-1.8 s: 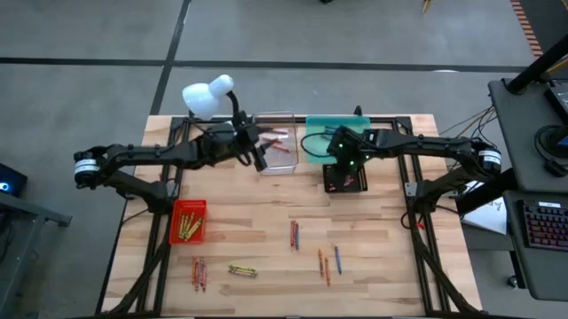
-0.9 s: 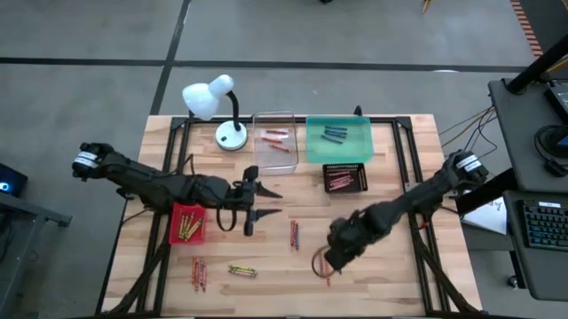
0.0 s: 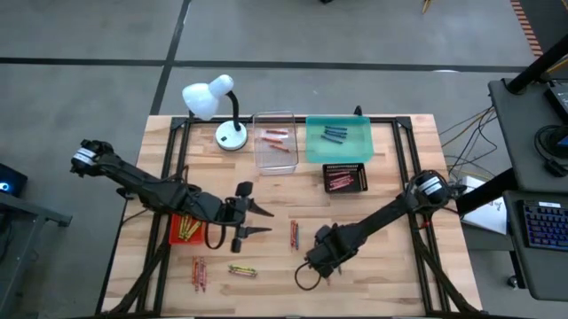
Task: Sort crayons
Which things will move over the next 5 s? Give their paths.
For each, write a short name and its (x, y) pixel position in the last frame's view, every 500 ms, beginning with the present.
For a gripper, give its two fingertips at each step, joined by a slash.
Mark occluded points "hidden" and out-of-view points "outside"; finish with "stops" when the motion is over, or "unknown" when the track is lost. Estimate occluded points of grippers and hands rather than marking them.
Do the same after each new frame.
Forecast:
blue crayon: (337, 260) (337, 260) (341, 260) (336, 245) hidden hidden (334, 139) stops
robot's left gripper: (273, 217)/(272, 229) (272, 218)/(270, 229) (272, 218)/(270, 229) (272, 218)/(270, 229) (272, 214)/(271, 226) (271, 198)/(272, 209) (266, 172)/(269, 182) stops
robot's right gripper: (336, 259)/(341, 253) (335, 255)/(339, 250) (335, 251)/(335, 251) (329, 238)/(329, 238) (316, 192)/(316, 192) (327, 140)/(327, 140) (332, 131)/(332, 131) stops

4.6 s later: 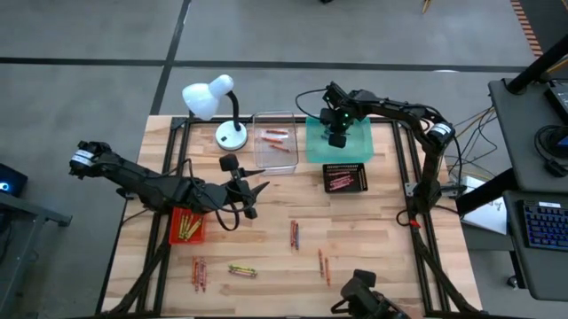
robot's left gripper: (265, 171)/(269, 181) (265, 171)/(269, 181) (264, 172)/(268, 181) (266, 185)/(269, 195) (264, 206)/(266, 216) (262, 235)/(261, 245) (240, 257)/(239, 267) (238, 258)/(238, 268) (237, 254)/(237, 263) (236, 250)/(236, 260) (241, 255)/(241, 265)
robot's right gripper: (332, 131)/(332, 130) (330, 132)/(332, 127) (325, 127)/(328, 121) (310, 148)/(312, 143) (306, 200)/(306, 195) (310, 229)/(310, 225) (309, 231)/(309, 227) (306, 234)/(305, 231) stops

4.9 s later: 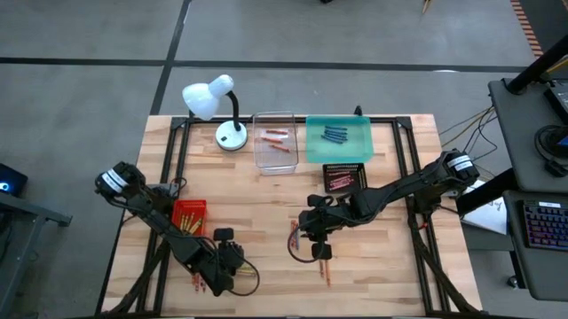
robot's left gripper: (241, 255)/(241, 264) (243, 257)/(243, 267) (243, 258)/(243, 267) (240, 258)/(241, 268) (242, 256)/(242, 264) (241, 254)/(241, 255) (241, 234)/(241, 234) (194, 218)/(194, 218) (176, 225)/(176, 225) (181, 225)/(181, 225) (193, 219)/(193, 219)

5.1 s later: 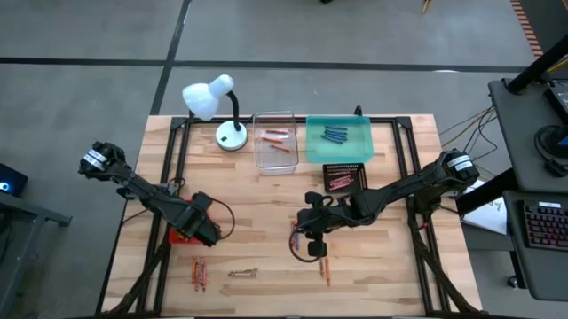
robot's left gripper: (196, 217)/(196, 217) (194, 215)/(198, 217) (218, 204)/(221, 208) (243, 202)/(243, 207) (247, 204)/(247, 209) (251, 205)/(251, 210) stops
robot's right gripper: (296, 231)/(296, 227) (294, 232)/(294, 228) (294, 232)/(295, 228) (330, 252)/(332, 250) (350, 264)/(353, 263) (341, 269)/(344, 267) (328, 268)/(331, 266) (326, 264)/(329, 262) (324, 261)/(327, 259) (327, 258)/(330, 256) (328, 254)/(330, 252)

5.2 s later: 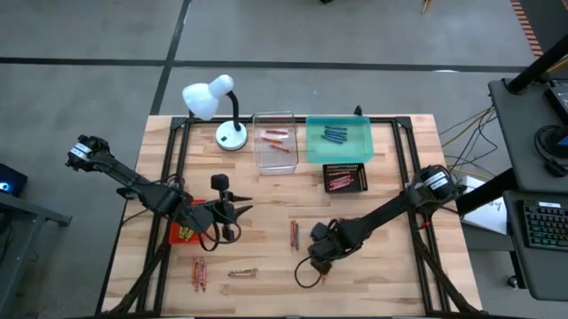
orange crayon: hidden hidden (320, 262) (320, 262) (319, 262) (315, 261) (310, 259) stops
robot's left gripper: (252, 199)/(252, 204) (253, 199)/(254, 205) (256, 201)/(257, 206) (257, 201)/(258, 207) (257, 201)/(258, 207) (257, 201)/(258, 207) (257, 201)/(258, 206) (246, 186)/(247, 192) (233, 170)/(236, 176) (228, 163)/(230, 169) (231, 166)/(233, 171)
robot's right gripper: (326, 251)/(328, 248) (328, 264)/(326, 260) (332, 270)/(327, 261) (333, 269)/(328, 261) (332, 268)/(329, 263) (332, 266)/(332, 265) (327, 236)/(327, 236) (305, 183)/(305, 183) (284, 140)/(284, 140) (281, 126)/(281, 126) (281, 134)/(281, 134)

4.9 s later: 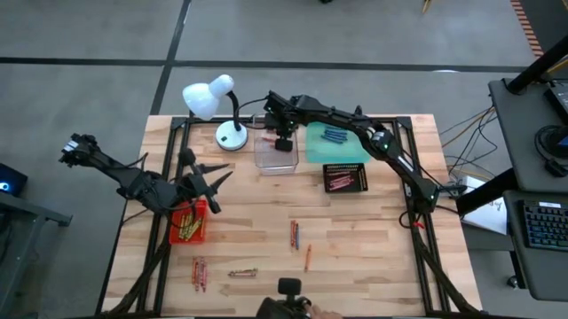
robot's left gripper: (230, 165)/(232, 171) (233, 168)/(236, 174) (233, 168)/(236, 174) (234, 169)/(237, 174) (240, 175)/(243, 180) (255, 192)/(257, 198) (257, 215)/(258, 221) (251, 246)/(251, 251) (222, 276)/(225, 280) (205, 280)/(209, 283) (207, 275)/(211, 277)
robot's right gripper: (280, 132)/(280, 132) (281, 137)/(281, 137) (281, 136)/(281, 136) (281, 136)/(281, 135) (278, 128)/(279, 126) (287, 150)/(288, 148) (300, 190)/(300, 188) (321, 225)/(321, 223) (319, 236)/(318, 234) (313, 236)/(313, 234) (302, 244)/(301, 241)

